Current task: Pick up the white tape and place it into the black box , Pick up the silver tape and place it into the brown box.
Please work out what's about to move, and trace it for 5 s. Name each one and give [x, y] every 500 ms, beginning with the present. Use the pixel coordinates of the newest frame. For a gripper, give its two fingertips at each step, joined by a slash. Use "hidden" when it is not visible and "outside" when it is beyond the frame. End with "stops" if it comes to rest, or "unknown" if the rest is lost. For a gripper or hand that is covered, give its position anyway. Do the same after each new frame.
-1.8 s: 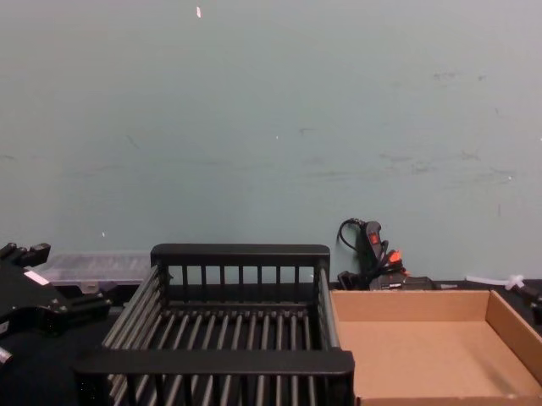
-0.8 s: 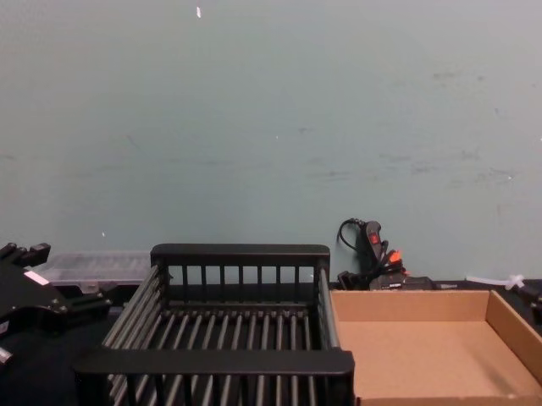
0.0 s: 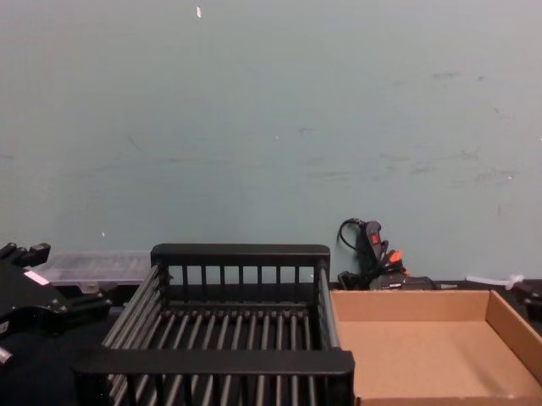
right gripper: [515, 288]/[540, 247] [504, 307]/[540, 264] [496, 352]/[540, 307] outside outside outside outside outside outside outside outside

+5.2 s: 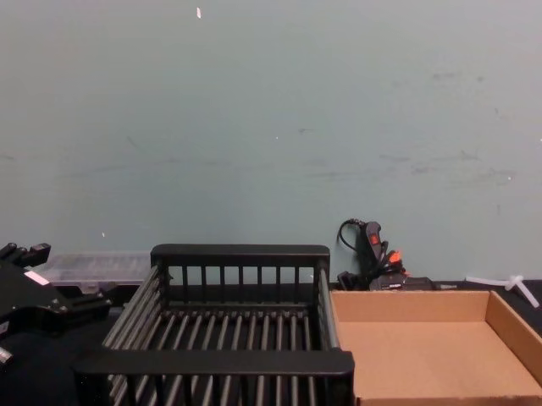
silver tape roll: hidden hidden [511, 404] [505, 358] [499, 311] [482, 300] [465, 313] [458, 321] [480, 341] [506, 365] [506, 365]
right gripper: outside outside outside outside [503, 274]/[509, 267] [487, 282]/[493, 275] [469, 294]/[475, 288] [462, 302]/[467, 295] [453, 307]/[477, 287] [443, 313]/[489, 277] [440, 315]/[492, 274]

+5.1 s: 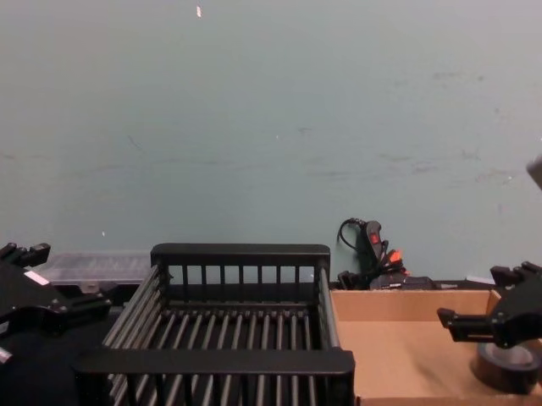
right gripper: [440, 316]/[493, 273] [435, 305]/[489, 266] [425, 345]/[475, 296] [425, 389]/[465, 349] [436, 392]/[467, 380] outside outside outside outside outside outside

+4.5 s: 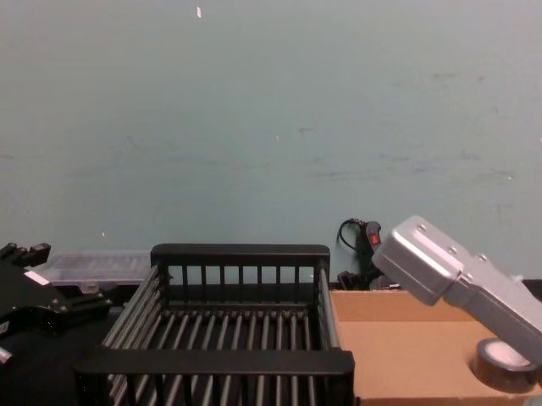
white tape roll: hidden hidden hidden hidden hidden hidden hidden [312, 404] [317, 358] [313, 308] [305, 272]
right gripper: outside outside outside outside outside outside outside [327, 369]/[332, 357] [329, 317]/[334, 306] [326, 272]/[331, 263] [319, 242]/[324, 234]

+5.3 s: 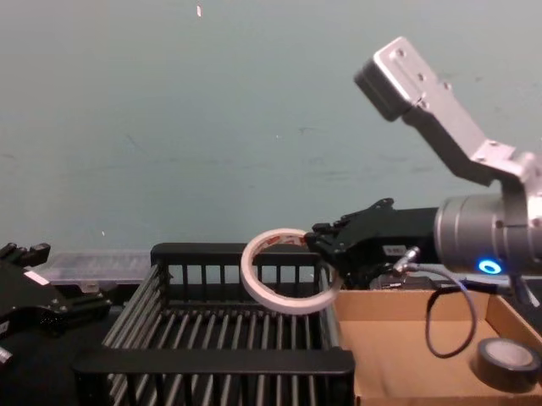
white tape roll: [291, 271] [271, 288] [265, 309] [268, 334] [269, 348] stops
right gripper: [306, 242]/[311, 235] [285, 258]/[290, 251] [273, 267]/[283, 255] [267, 271]/[287, 249] [260, 277]/[294, 243] [261, 273]/[308, 228] [299, 257]/[350, 212] [368, 263]/[427, 218] [421, 290]/[480, 245] [442, 301]/[500, 257] [440, 300]/[499, 256]

